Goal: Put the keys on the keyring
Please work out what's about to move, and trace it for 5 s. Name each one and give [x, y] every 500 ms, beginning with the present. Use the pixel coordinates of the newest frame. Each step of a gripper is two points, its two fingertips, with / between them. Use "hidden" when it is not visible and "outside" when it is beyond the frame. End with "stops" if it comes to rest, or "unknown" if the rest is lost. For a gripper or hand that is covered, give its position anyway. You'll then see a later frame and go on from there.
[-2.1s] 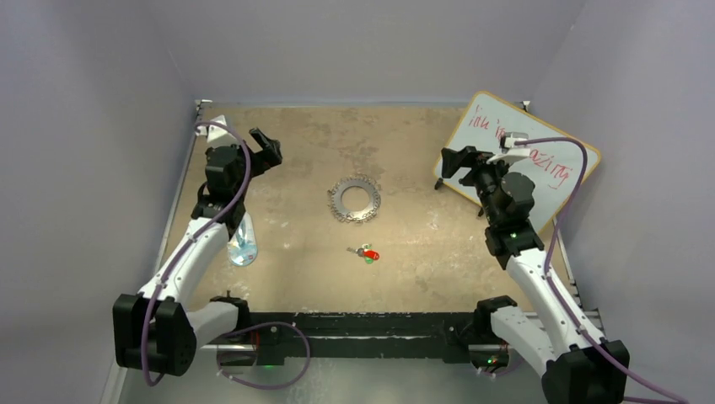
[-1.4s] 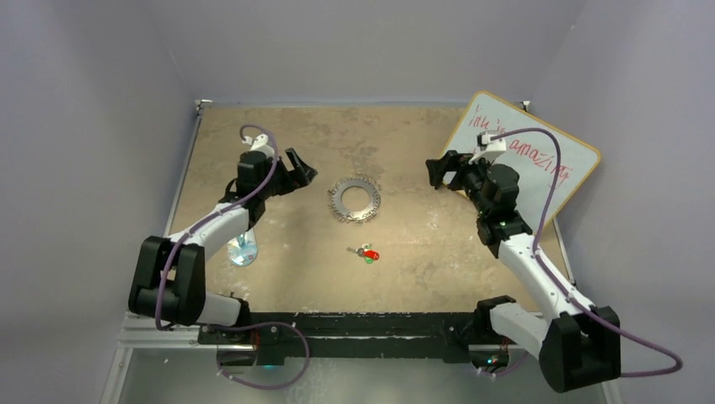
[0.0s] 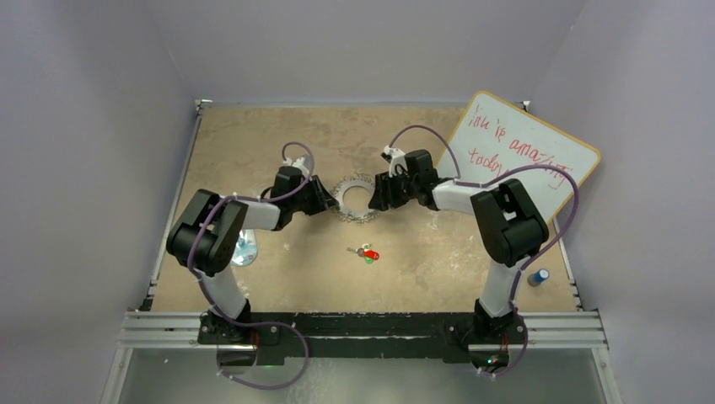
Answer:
metal disc with keyrings: [356, 199] [352, 201] [351, 201] [348, 203] [344, 209] [345, 209] [346, 214] stops
robot's left gripper: [333, 204]/[337, 203] [328, 205]/[330, 205] [314, 197]/[324, 194] [306, 190]/[316, 189] [306, 196]/[316, 196] [312, 208]/[321, 207] stops
robot's right gripper: [369, 206]/[381, 201] [366, 190]/[380, 186] [368, 200]/[381, 196] [358, 206]/[367, 202] [358, 208]/[367, 204] [362, 207]/[366, 206] [357, 221]/[361, 219] [363, 211]/[373, 207] [358, 218]/[366, 213] [361, 224]/[368, 220] [370, 224]/[374, 221]

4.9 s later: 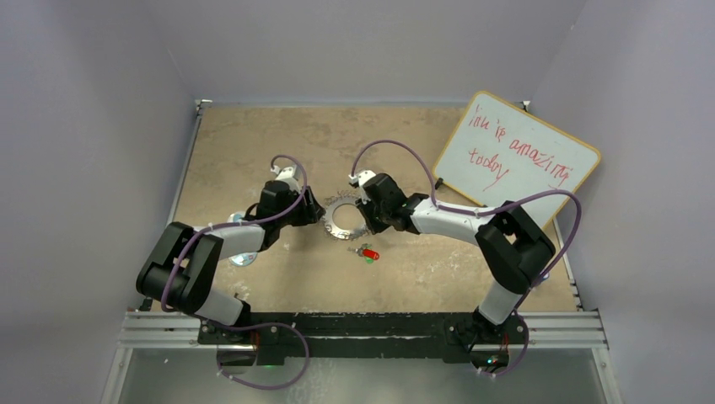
robot's left gripper: [311, 212]/[324, 211] [316, 209]/[327, 209] [322, 208]/[333, 208] [322, 208]/[333, 209] [321, 210]/[332, 210] [319, 212]/[330, 212] [316, 212]/[328, 212] [305, 206]/[319, 206] [311, 214]/[322, 213] [325, 200]/[334, 200] [312, 214]/[322, 214]
robot's right gripper: [369, 225]/[373, 222] [366, 218]/[373, 213] [362, 232]/[374, 223] [369, 223]/[373, 220] [377, 215]/[381, 213] [379, 219]/[380, 218] [363, 229]/[363, 229] [359, 224]/[368, 219] [351, 230]/[359, 224] [363, 223]/[369, 220] [357, 228]/[362, 223]

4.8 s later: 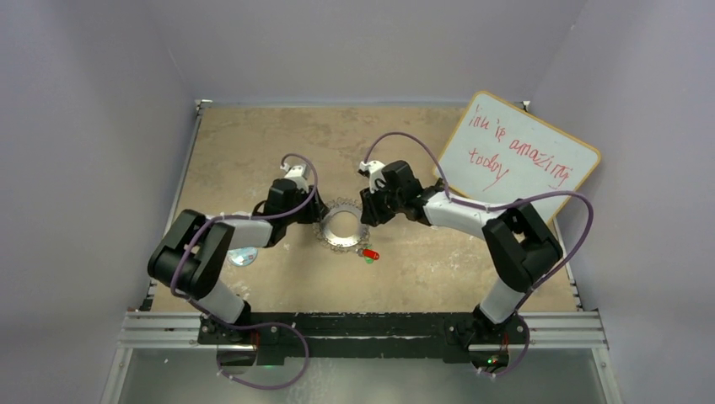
robot's right gripper: [362, 221]/[367, 217] [355, 240]/[360, 235] [362, 237]/[366, 233] [363, 234]/[363, 234] [358, 231]/[359, 231] [357, 224]/[370, 217] [364, 232]/[368, 229] [360, 237]/[364, 235] [360, 224]/[373, 217] [363, 226]/[368, 223] [358, 234]/[362, 232]

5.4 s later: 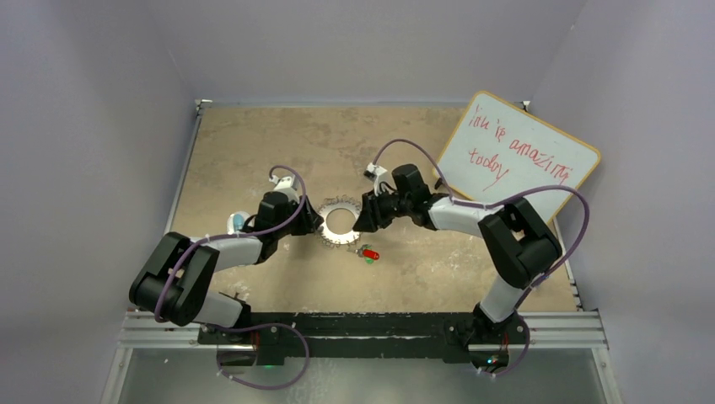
robot's left gripper: [313, 220]/[322, 219] [322, 211]/[331, 212] [343, 220]/[351, 222] [340, 222]/[349, 224] [305, 211]/[322, 211] [309, 218]/[323, 216] [320, 218]/[327, 217] [331, 199]/[341, 199] [309, 215]/[324, 215] [323, 227]/[329, 227] [327, 227]/[332, 227]
robot's right gripper: [354, 228]/[360, 224] [357, 221]/[365, 217] [361, 223]/[368, 219] [368, 222]/[375, 221] [367, 221]/[367, 221] [368, 230]/[374, 229] [370, 226]/[372, 226] [370, 229]/[372, 228] [369, 225]/[378, 221] [361, 228]/[367, 224] [354, 212]/[360, 208]

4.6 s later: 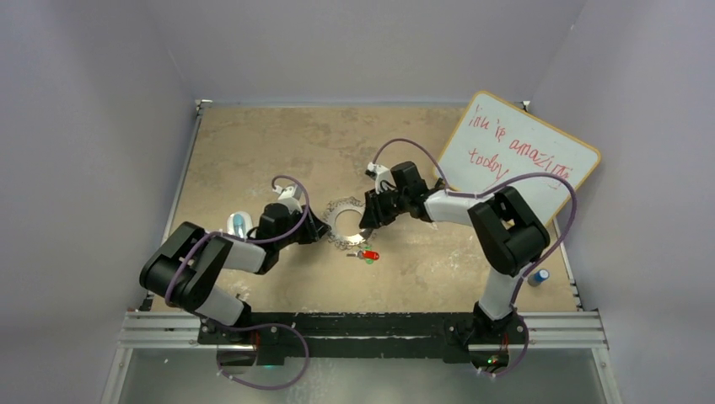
robot's left gripper: [324, 227]/[330, 227] [326, 227]/[332, 226] [326, 226]/[332, 226] [332, 229]/[336, 229] [328, 224]/[335, 224] [351, 226]/[357, 229] [353, 230]/[358, 231] [351, 231]/[353, 232] [347, 230]/[348, 231] [339, 224]/[343, 224] [337, 223]/[341, 224]
robot's right gripper: [360, 226]/[365, 223] [354, 211]/[362, 206] [364, 224]/[373, 220] [360, 209]/[364, 207] [366, 205]/[375, 201] [371, 218]/[374, 217] [368, 205]/[376, 202] [368, 214]/[369, 214] [357, 227]/[357, 227] [352, 236]/[354, 235] [350, 234]/[355, 229]

